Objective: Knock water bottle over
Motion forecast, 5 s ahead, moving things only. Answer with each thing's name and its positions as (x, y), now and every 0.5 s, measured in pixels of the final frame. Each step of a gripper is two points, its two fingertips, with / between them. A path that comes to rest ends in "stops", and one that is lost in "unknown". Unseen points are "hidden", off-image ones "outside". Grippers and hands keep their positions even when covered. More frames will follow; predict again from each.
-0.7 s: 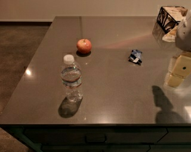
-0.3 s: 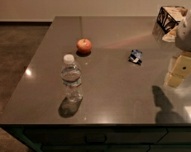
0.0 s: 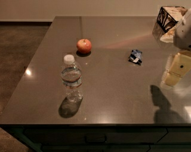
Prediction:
clear plastic water bottle: (72, 80) (72, 80) (72, 80) (72, 80) (72, 80) (72, 80) (71, 80) (74, 74) (85, 68) (98, 65) (109, 70)
robot gripper with yellow fingers: (164, 87)/(161, 39) (144, 96)/(145, 46) (120, 101)/(125, 50) (93, 104)/(103, 54) (73, 104)/(87, 55) (63, 98)/(78, 58) (59, 88)/(68, 70) (64, 81)/(72, 64) (75, 75)/(82, 59) (89, 72)/(93, 58) (98, 77)/(101, 62)

